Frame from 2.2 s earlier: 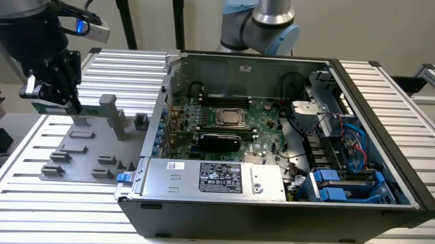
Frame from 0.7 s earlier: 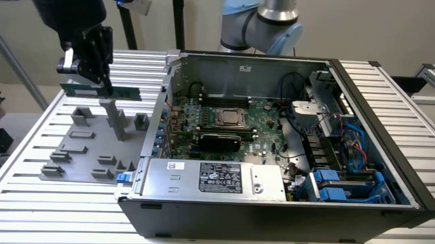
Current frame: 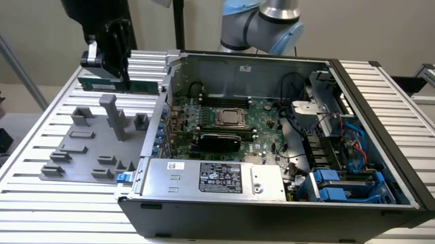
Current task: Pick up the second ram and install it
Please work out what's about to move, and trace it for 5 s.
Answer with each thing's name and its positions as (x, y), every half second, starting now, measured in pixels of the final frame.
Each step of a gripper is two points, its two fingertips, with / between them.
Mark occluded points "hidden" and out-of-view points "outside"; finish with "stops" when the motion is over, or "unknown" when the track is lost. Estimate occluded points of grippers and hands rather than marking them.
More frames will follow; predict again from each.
green RAM stick: (118, 86) (132, 86) (146, 85) (160, 85) (174, 87) (188, 88) (203, 89) (209, 89) (216, 89) (222, 89) (227, 89)
gripper: (123, 88)/(123, 88) (137, 87)/(137, 87) (150, 88)/(150, 88) (164, 88)/(164, 88) (177, 89)/(177, 89) (190, 90)/(190, 90) (206, 92)/(206, 92) (218, 92)/(218, 92) (225, 93)/(225, 93) (228, 92)/(228, 92) (231, 91)/(231, 91)

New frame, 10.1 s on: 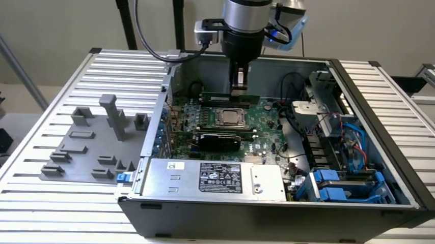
green RAM stick: (230, 98) (230, 102) (230, 105) (229, 108) (229, 111) (229, 115) (228, 118) (228, 121) (228, 123) stops
gripper: (233, 100)/(233, 100) (233, 103)/(233, 103) (232, 106)/(232, 106) (232, 110)/(232, 110) (232, 113)/(232, 113) (231, 116)/(231, 116) (231, 119)/(231, 119) (231, 122)/(231, 122) (230, 125)/(230, 125) stops

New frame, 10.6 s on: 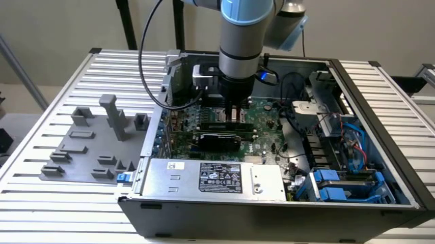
gripper: (229, 128)/(229, 128) (229, 128)/(229, 128) (229, 128)/(229, 128) (229, 124)/(229, 131) (229, 112)/(230, 137) (230, 107)/(231, 132) (230, 121)/(230, 121) stops

